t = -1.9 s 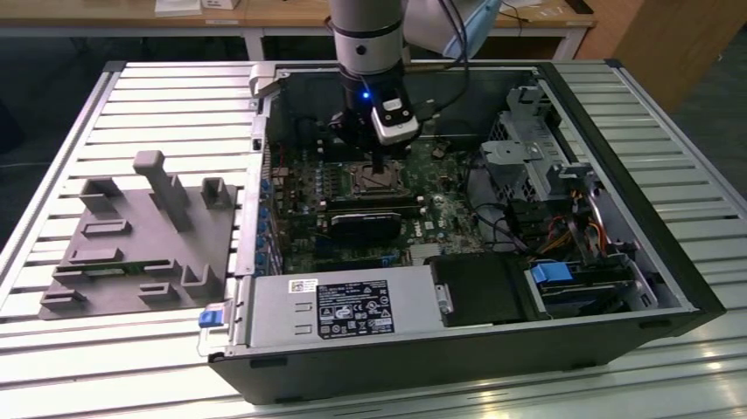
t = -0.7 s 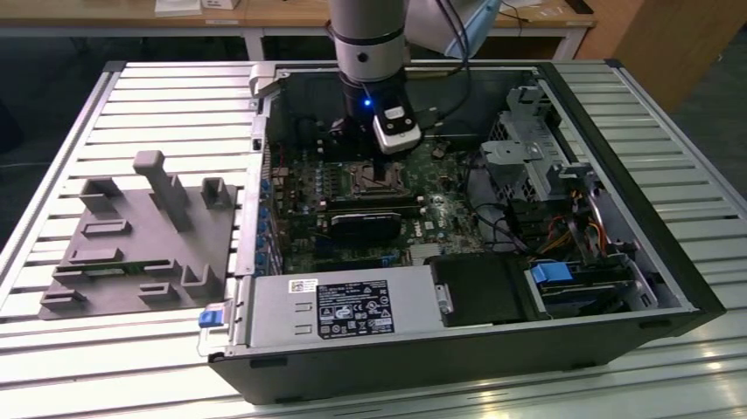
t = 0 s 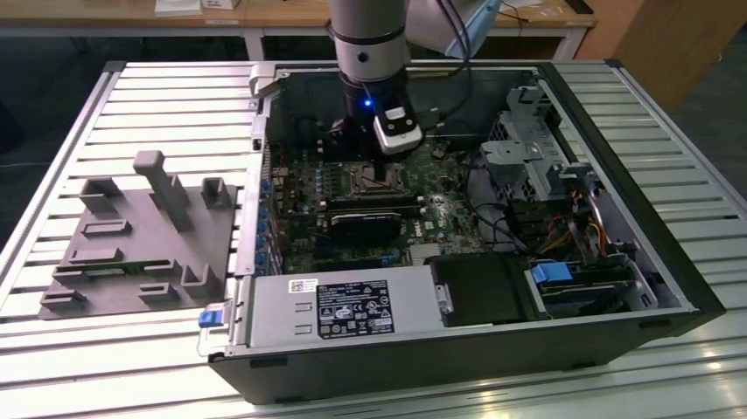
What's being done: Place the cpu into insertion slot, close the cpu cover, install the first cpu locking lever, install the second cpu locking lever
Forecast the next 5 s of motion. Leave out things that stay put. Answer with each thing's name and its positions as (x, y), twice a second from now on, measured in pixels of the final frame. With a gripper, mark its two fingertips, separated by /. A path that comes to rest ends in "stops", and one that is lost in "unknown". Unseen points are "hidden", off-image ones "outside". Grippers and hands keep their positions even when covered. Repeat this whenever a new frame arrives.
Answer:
gripper: (383, 178)/(383, 178) (383, 174)/(383, 174) (384, 175)/(383, 175) (384, 180)/(384, 180) (383, 182)/(383, 182) (380, 184)/(380, 184) (378, 186)/(378, 186) (375, 188)/(374, 188) (372, 188)/(372, 188) stops

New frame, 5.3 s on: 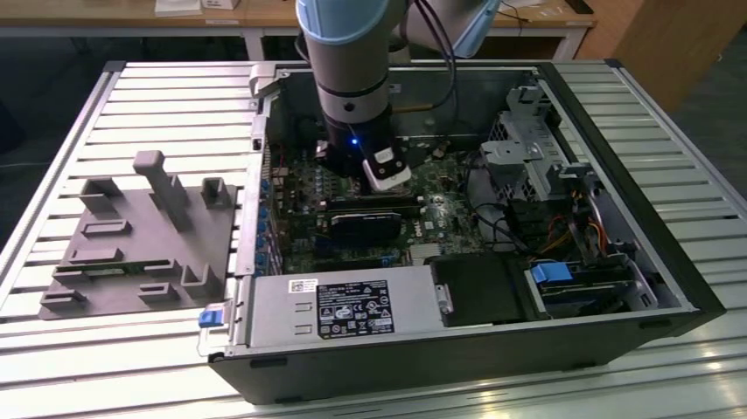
gripper: (368, 188)/(368, 188) (367, 190)/(367, 190) (366, 193)/(366, 193) (364, 195)/(363, 195) (362, 196)/(362, 196) (361, 197)/(361, 197) (359, 196)/(359, 196) stops

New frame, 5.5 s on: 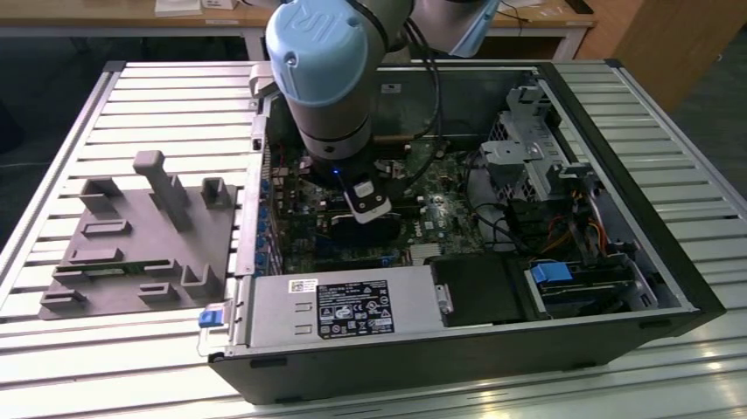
gripper: (353, 193)/(353, 193) (352, 194)/(351, 194) (350, 194)/(350, 194) (350, 194)/(350, 194) (350, 193)/(350, 193) (350, 190)/(350, 190) (350, 184)/(350, 184) (350, 179)/(350, 179) (354, 180)/(353, 180) (361, 183)/(361, 183) (371, 183)/(371, 183)

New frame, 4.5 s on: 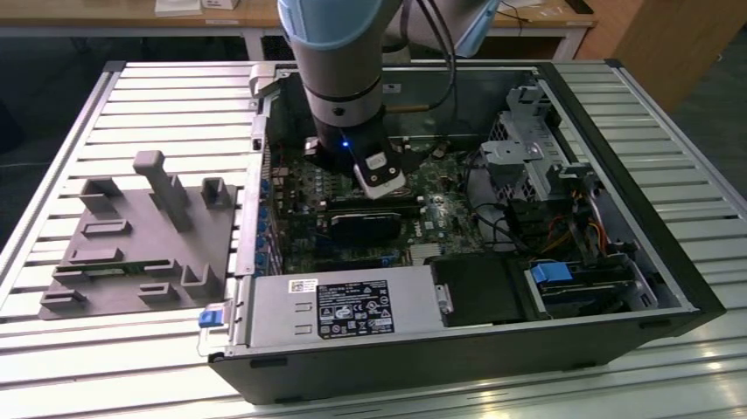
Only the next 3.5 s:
gripper: (361, 183)/(361, 183) (371, 183)/(371, 183) (379, 185)/(379, 185) (383, 186)/(383, 186) (384, 182)/(384, 182) (384, 177)/(384, 177) (383, 172)/(383, 172) (382, 169)/(382, 169)

